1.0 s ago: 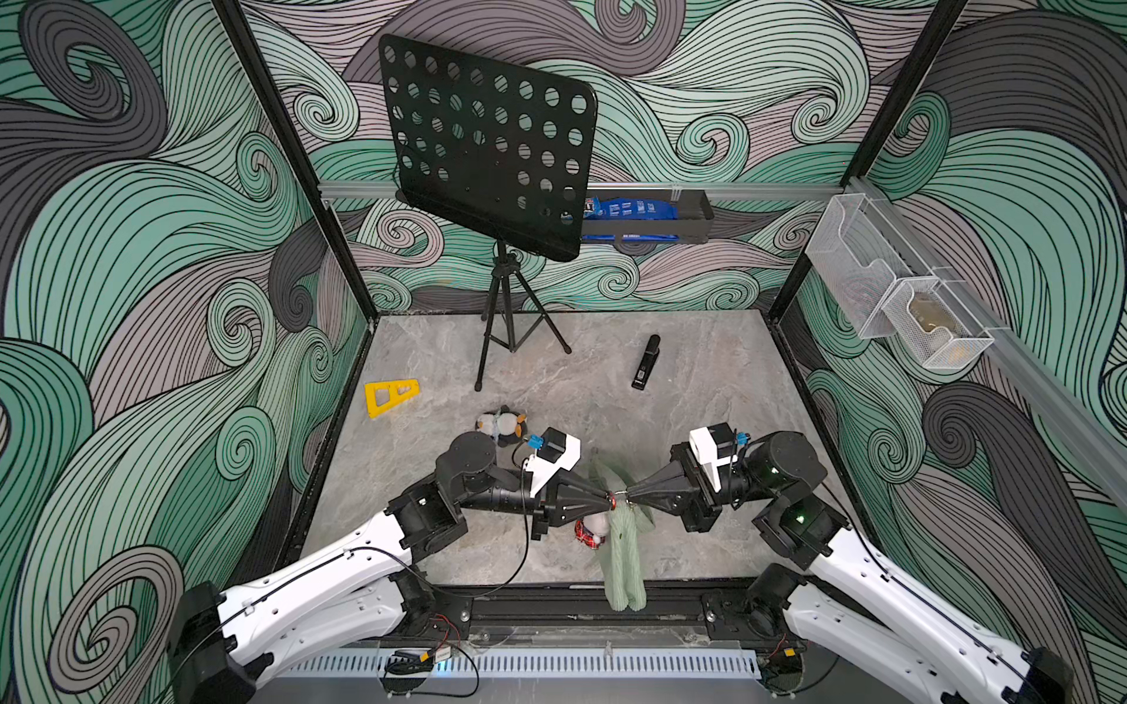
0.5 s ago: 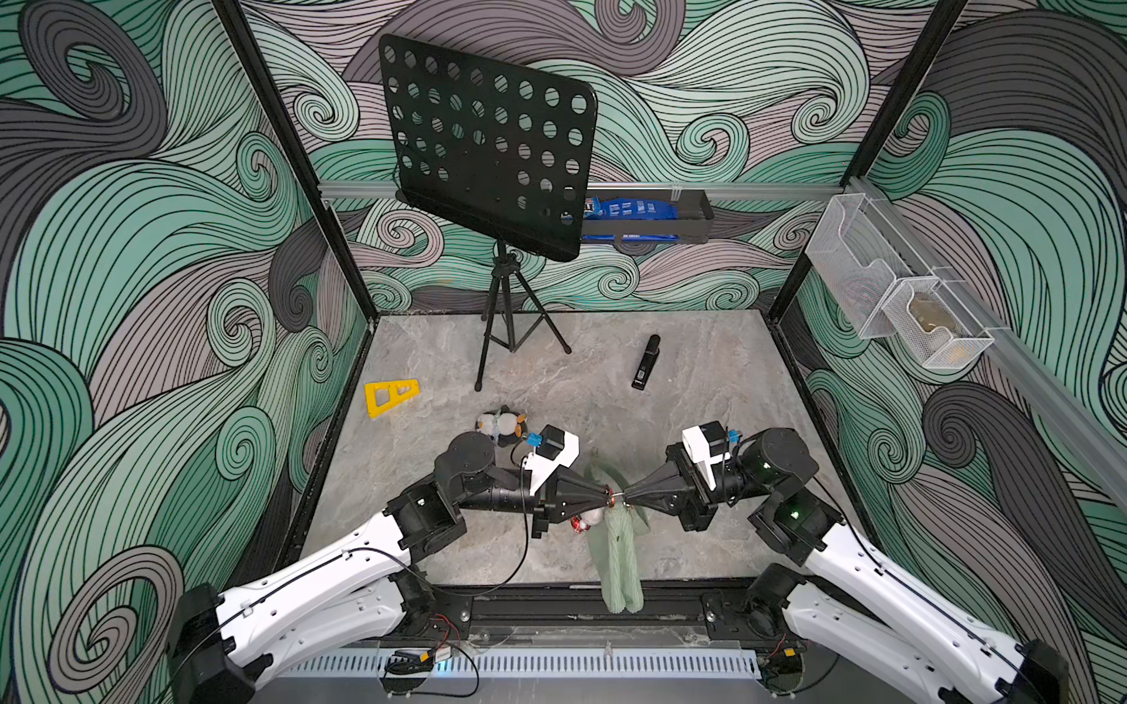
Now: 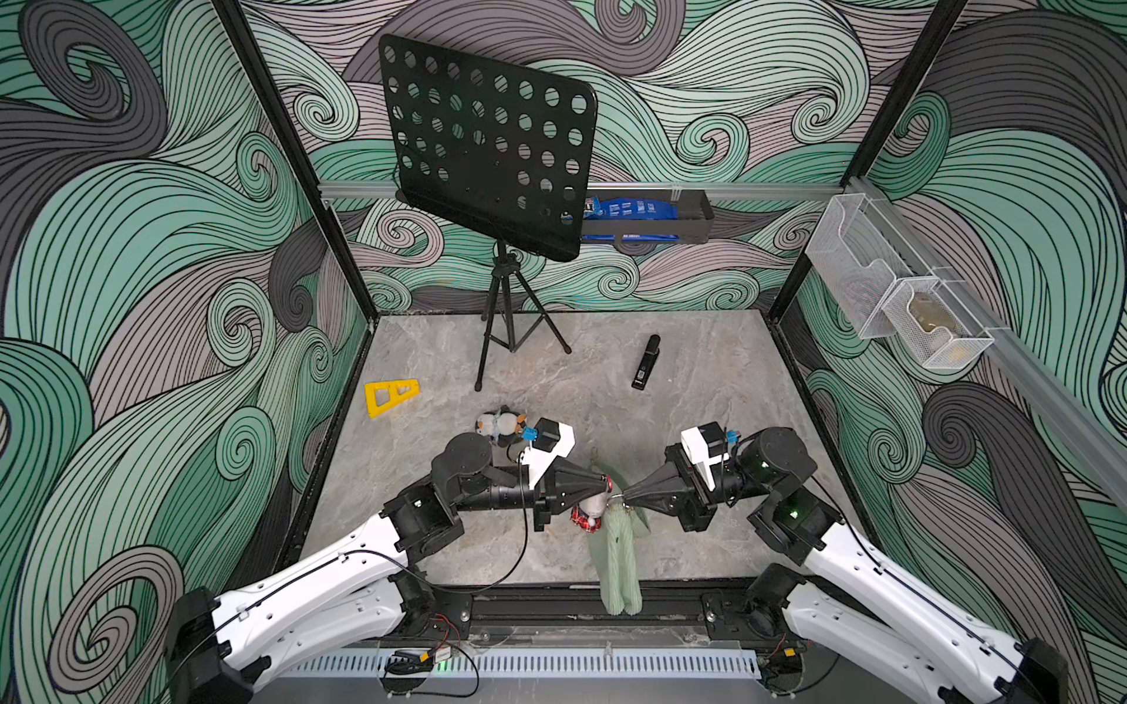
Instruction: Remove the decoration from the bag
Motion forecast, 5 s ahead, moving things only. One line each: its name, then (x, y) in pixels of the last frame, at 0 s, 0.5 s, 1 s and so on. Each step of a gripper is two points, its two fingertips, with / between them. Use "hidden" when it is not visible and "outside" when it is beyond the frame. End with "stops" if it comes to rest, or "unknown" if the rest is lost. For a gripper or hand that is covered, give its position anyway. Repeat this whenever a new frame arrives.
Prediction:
green fabric bag: (620, 544) (620, 523) (621, 511) (622, 509) (622, 509) (623, 504) (646, 461) (645, 463) (646, 458) stops
red and white plush charm: (592, 509) (568, 478) (552, 459) (548, 445) (551, 436) stops
robot's left gripper: (603, 481)/(604, 485) (571, 444)/(574, 448) (547, 430)/(553, 432) (538, 422)/(547, 425) (528, 422)/(542, 424) (528, 425)/(542, 428) (513, 405)/(530, 410) (505, 412)/(524, 416) (501, 413)/(521, 417) (473, 394)/(500, 398) (417, 392)/(464, 390)
robot's right gripper: (624, 498)/(624, 498) (633, 476)/(633, 475) (636, 463)/(636, 462) (638, 460)/(638, 460) (638, 461)/(638, 461) (638, 458)/(638, 458) (684, 403)/(685, 402) (651, 404)/(652, 404) (621, 387)/(621, 387) (630, 381)/(648, 380) (684, 378)/(717, 376)

